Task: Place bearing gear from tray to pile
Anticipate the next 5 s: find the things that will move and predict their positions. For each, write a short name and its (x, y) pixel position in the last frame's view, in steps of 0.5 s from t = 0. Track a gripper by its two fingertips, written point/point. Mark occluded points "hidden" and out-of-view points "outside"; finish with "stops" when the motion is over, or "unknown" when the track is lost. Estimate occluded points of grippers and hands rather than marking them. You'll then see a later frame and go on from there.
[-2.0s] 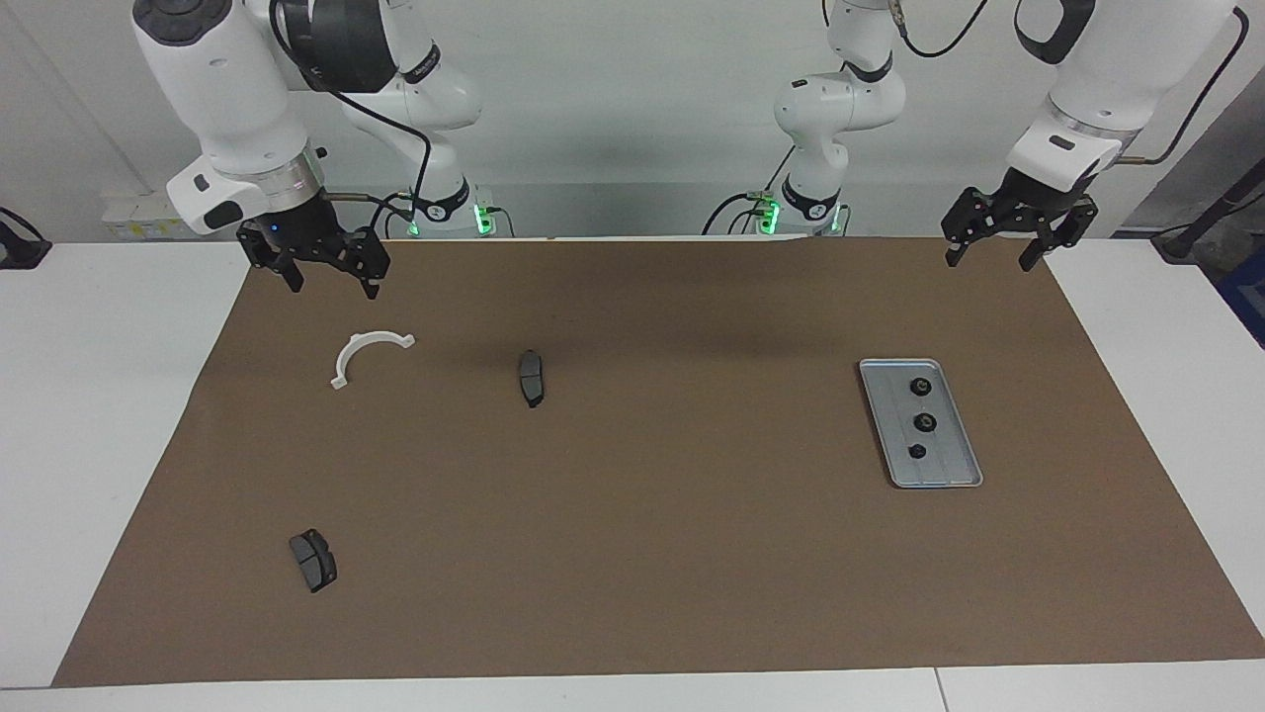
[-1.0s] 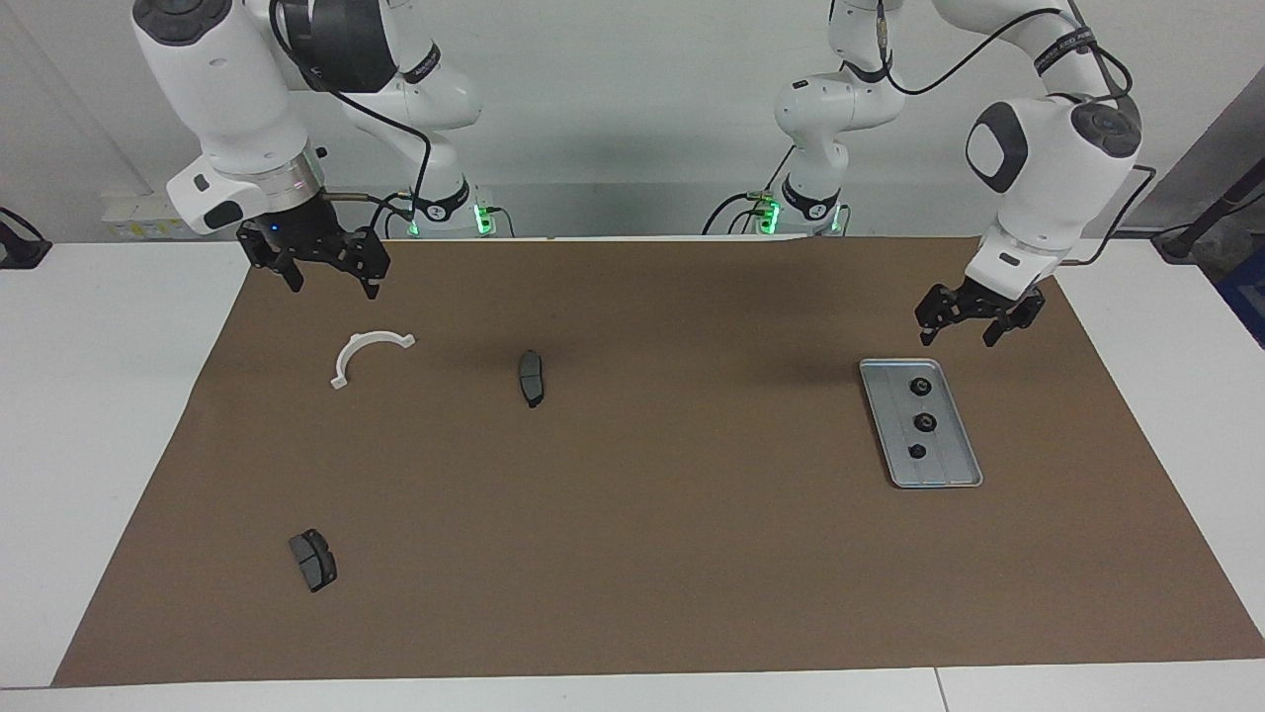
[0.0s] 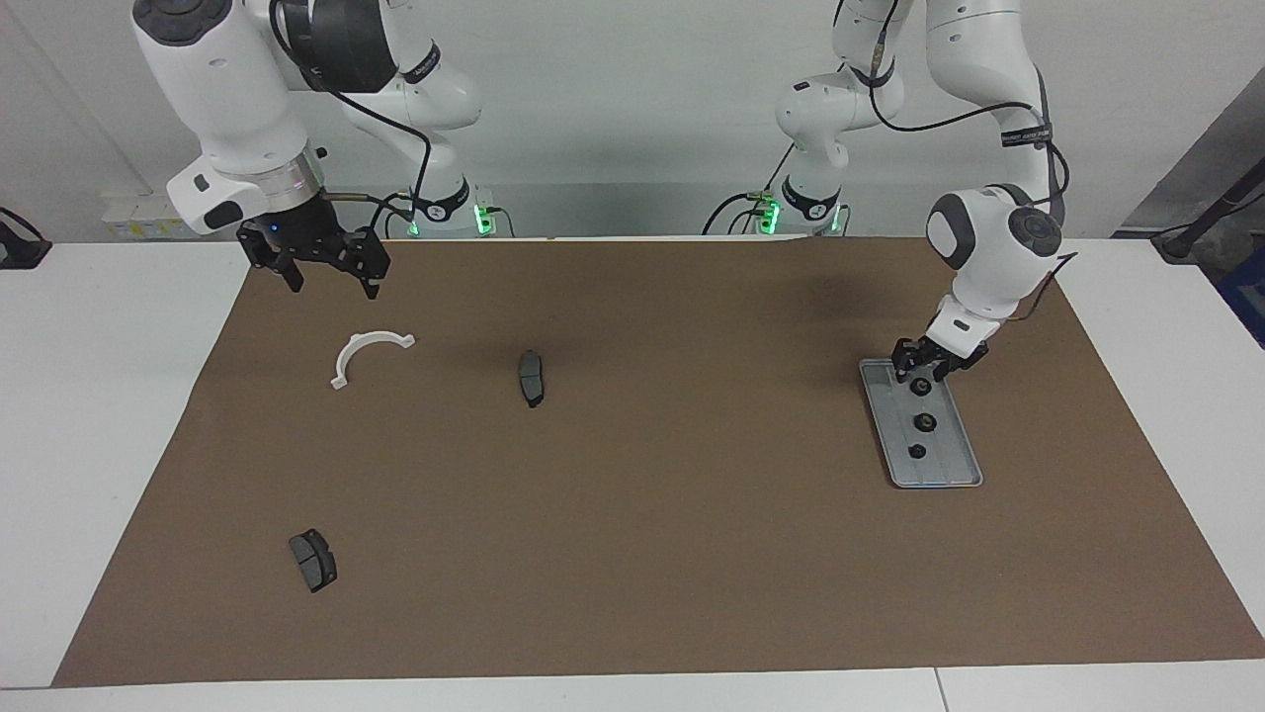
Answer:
black bearing gear: (921, 386) (921, 386) (915, 398) (823, 411) (678, 384) (669, 389) stops
robot's left gripper: (903, 379)/(938, 377) (909, 380)/(929, 379) (917, 391)/(933, 390) (813, 405)/(830, 403) (668, 381)/(684, 379) (659, 396)/(702, 390) (824, 422)/(876, 411) (917, 418)/(971, 416) (901, 414)/(948, 415) (907, 426)/(946, 427) (911, 430)/(937, 431)
robot's right gripper: (299, 287)/(370, 294) (299, 287)/(370, 294) (299, 287)/(370, 294) (299, 287)/(370, 294) (299, 287)/(370, 294) (302, 287)/(372, 294) (375, 303)/(444, 306) (518, 345)/(578, 346) (579, 388)/(634, 385) (623, 396)/(675, 393) (643, 389)/(688, 385)

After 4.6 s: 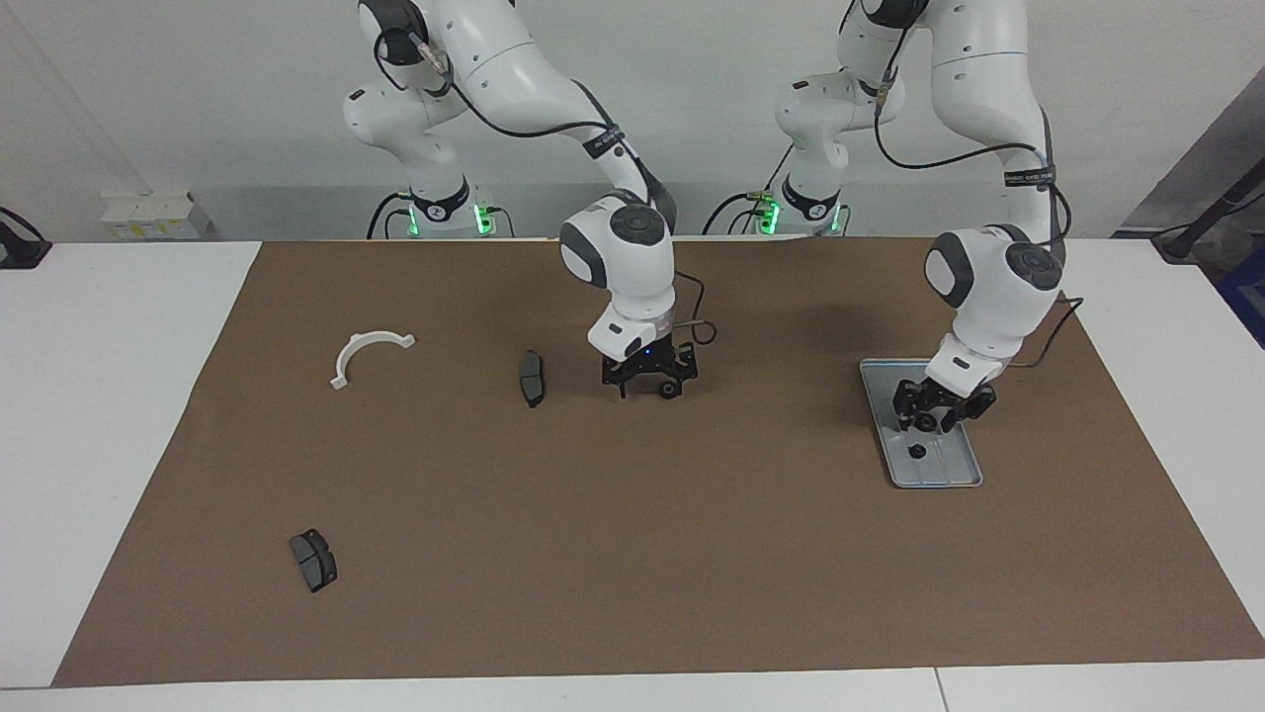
black bearing gear: (668, 390) (668, 390) (661, 395) (595, 413) (465, 439) (367, 441) (342, 425) stops
black bearing gear: (925, 421) (925, 421) (908, 428) (827, 428) (686, 415) (664, 419) stops
robot's left gripper: (907, 427)/(946, 428) (911, 431)/(935, 431) (928, 435)/(947, 435) (808, 450)/(826, 447) (678, 425)/(696, 423) (647, 412)/(697, 409) (824, 448)/(877, 439) (931, 442)/(986, 438) (906, 445)/(949, 443) (906, 447)/(934, 445) (912, 449)/(927, 448)
robot's right gripper: (626, 396)/(677, 392) (645, 389)/(687, 386) (654, 394)/(673, 393) (607, 413)/(628, 414) (452, 441)/(474, 442) (358, 441)/(378, 441) (331, 426)/(351, 427) (322, 420)/(364, 420) (433, 414)/(489, 411) (559, 404)/(614, 400) (610, 421)/(663, 418)

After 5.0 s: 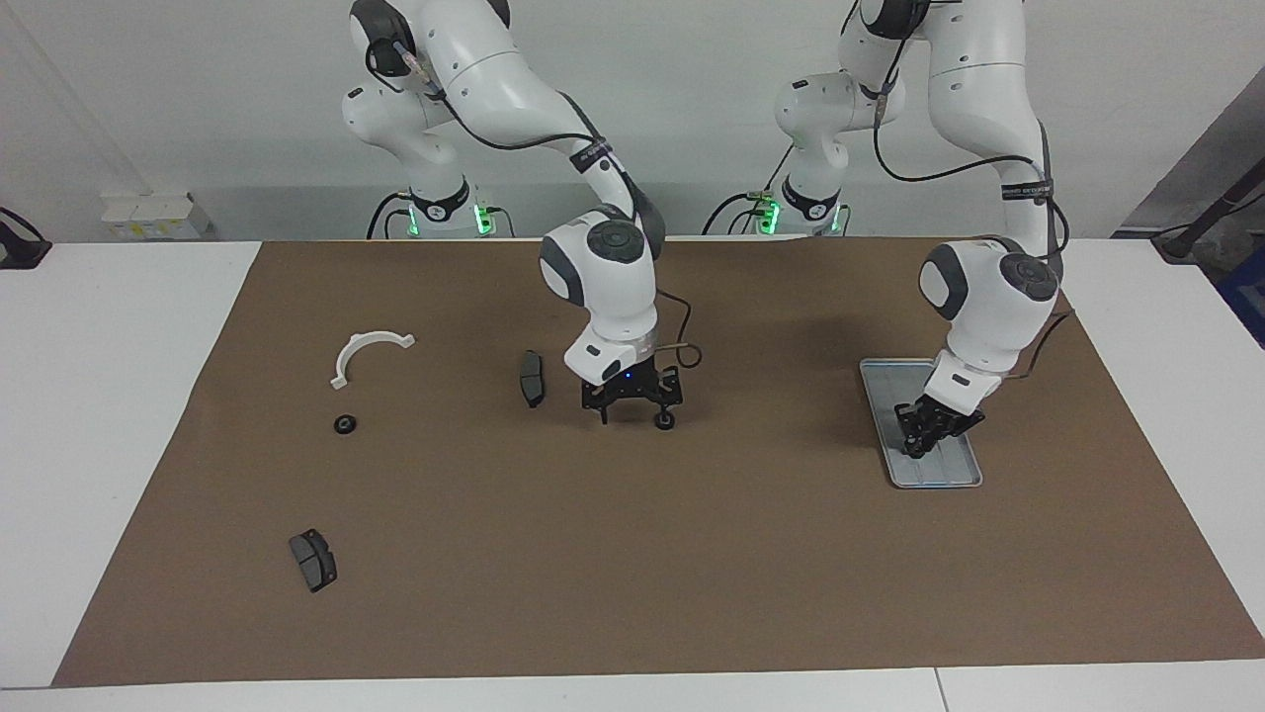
black bearing gear: (664, 419) (664, 419) (664, 419) (664, 419) (602, 404) (515, 382) (456, 380) (439, 381) stops
small black bearing gear: (917, 451) (921, 455) (881, 457) (795, 450) (717, 430) (689, 424) stops
robot's left gripper: (912, 449)/(927, 448) (915, 450)/(928, 449) (889, 458)/(903, 457) (794, 451)/(807, 449) (709, 431)/(721, 429) (645, 412)/(680, 409) (726, 431)/(776, 419) (891, 387)/(948, 377) (943, 315)/(1006, 307) (958, 293)/(1025, 283) (964, 313)/(1030, 305)
robot's right gripper: (607, 421)/(661, 419) (637, 423)/(684, 419) (646, 421)/(684, 417) (654, 423)/(674, 421) (595, 407)/(615, 407) (504, 381)/(524, 383) (437, 381)/(456, 381) (407, 380)/(455, 380) (472, 381)/(528, 378) (580, 397)/(635, 393) (637, 421)/(691, 417)

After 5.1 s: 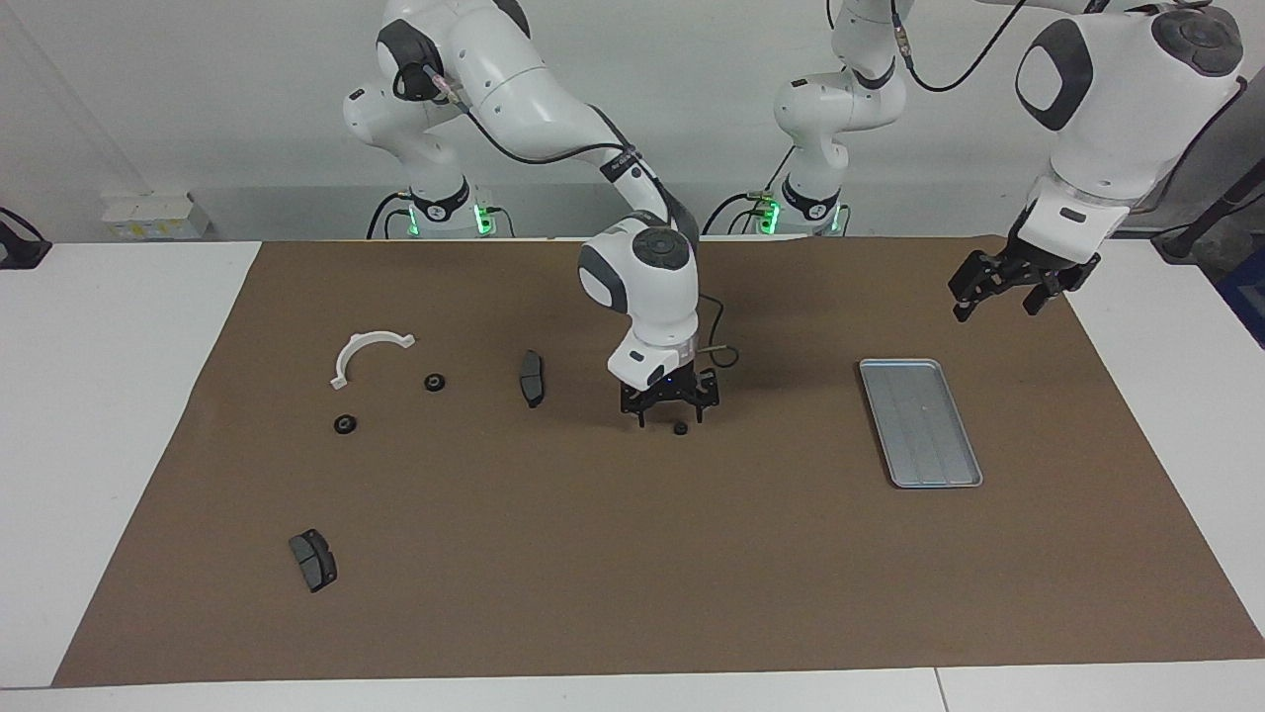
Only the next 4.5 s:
small black bearing gear: (680, 427) (680, 427) (680, 427) (679, 429) (670, 438) (548, 470) (436, 494) (397, 509) stops
robot's right gripper: (643, 424)/(696, 420) (660, 431)/(696, 427) (668, 429)/(697, 425) (671, 430)/(695, 426) (669, 438)/(682, 437) (545, 471)/(560, 471) (423, 494)/(438, 494) (378, 512)/(406, 512) (329, 445)/(396, 445) (294, 334)/(366, 335)

